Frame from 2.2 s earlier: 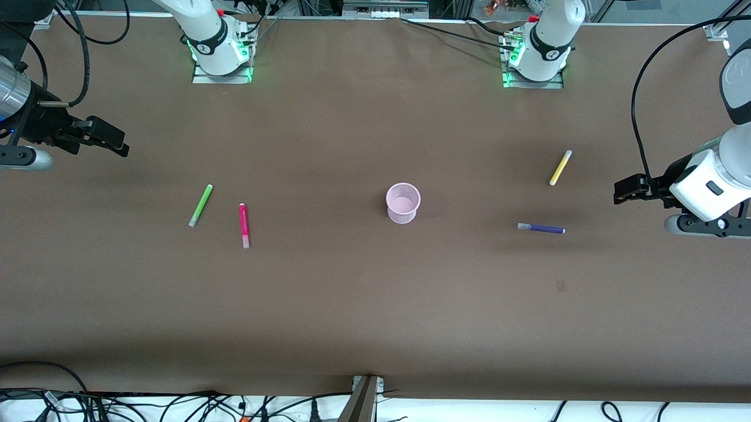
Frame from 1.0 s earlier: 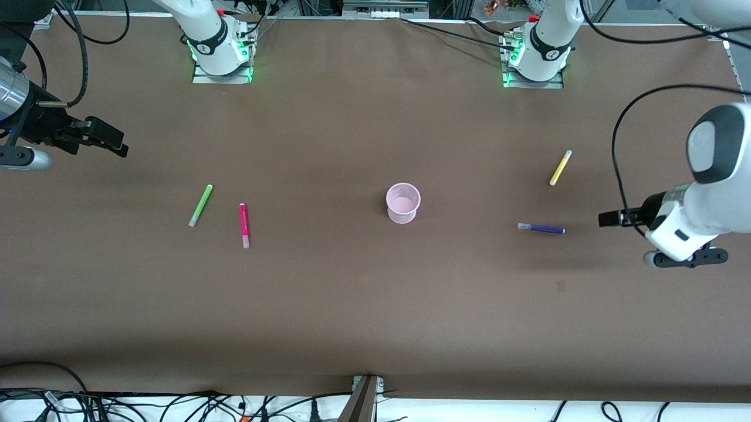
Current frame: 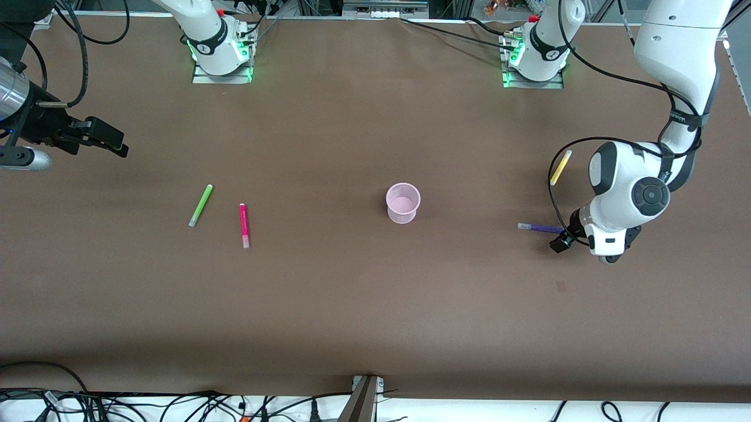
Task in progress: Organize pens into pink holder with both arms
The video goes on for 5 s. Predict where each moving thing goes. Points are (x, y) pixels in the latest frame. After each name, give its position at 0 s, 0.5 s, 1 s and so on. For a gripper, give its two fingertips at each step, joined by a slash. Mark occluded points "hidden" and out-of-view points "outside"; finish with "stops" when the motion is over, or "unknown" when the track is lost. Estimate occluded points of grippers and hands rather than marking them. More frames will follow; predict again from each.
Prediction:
purple pen: (541, 229) (541, 229) (541, 229) (542, 232) (522, 236) (471, 227) (438, 215) (419, 204) (413, 203) (410, 204) (406, 204)
robot's left gripper: (552, 245)/(570, 222) (540, 241)/(556, 218) (541, 236)/(549, 224) (544, 234)/(547, 230) (530, 246)/(533, 242) (467, 234)/(471, 229) (433, 215)/(436, 211) (421, 207)/(425, 202) (415, 209)/(419, 205) (414, 211)/(422, 203) (416, 227)/(435, 205)

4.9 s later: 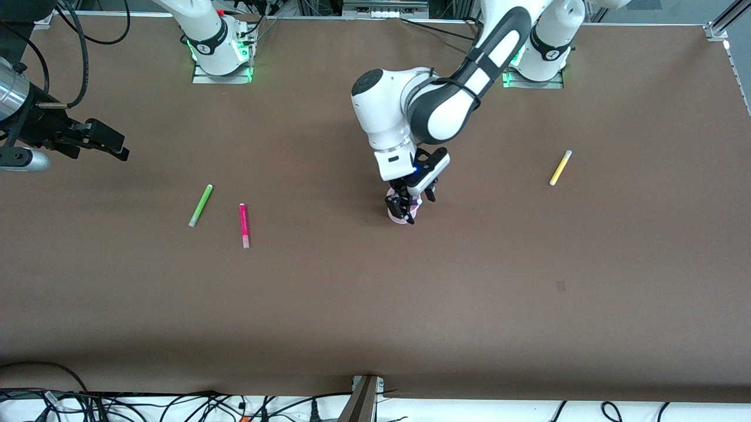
pink pen: (244, 225) (244, 225) (244, 225) (244, 225) (244, 225) (244, 225) (244, 226) (243, 227) (257, 222) (303, 215) (350, 207)
robot's left gripper: (411, 222)/(430, 201) (464, 234)/(489, 211) (556, 214)/(594, 195) (595, 197)/(639, 194) (600, 197)/(645, 195) (613, 197)/(657, 196) (617, 196)/(661, 195) (633, 186)/(680, 188) (628, 184)/(673, 188) stops
robot's right gripper: (80, 154)/(124, 157) (80, 154)/(125, 157) (116, 177)/(158, 177) (184, 212)/(220, 210) (212, 213)/(243, 211) (223, 207)/(248, 204) (230, 211)/(251, 209) (238, 212)/(244, 212) (250, 204)/(255, 204) (274, 191)/(279, 192) (336, 183)/(340, 188)

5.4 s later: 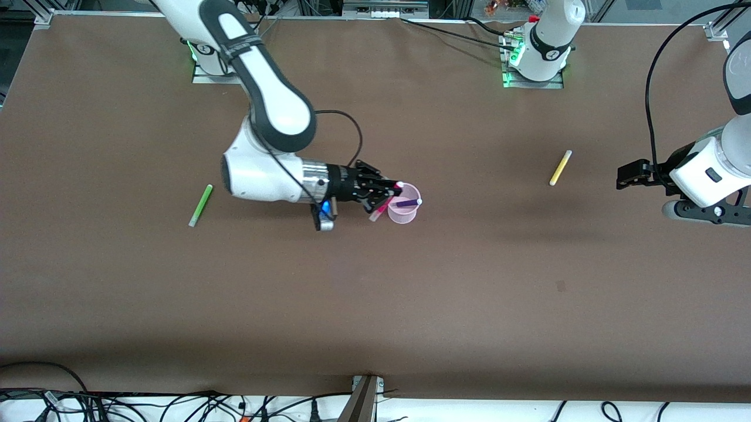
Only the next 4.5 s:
pink pen: (386, 202) (403, 194) (417, 187) (414, 187) (411, 192) stops
robot's right gripper: (396, 186)/(399, 191) (427, 181)/(428, 186) (431, 173)/(433, 179) (425, 172)/(427, 177) (418, 176)/(423, 184) (397, 181)/(414, 198) (345, 214)/(365, 228) (262, 201)/(291, 211) (156, 167)/(197, 167) (95, 152)/(141, 147)

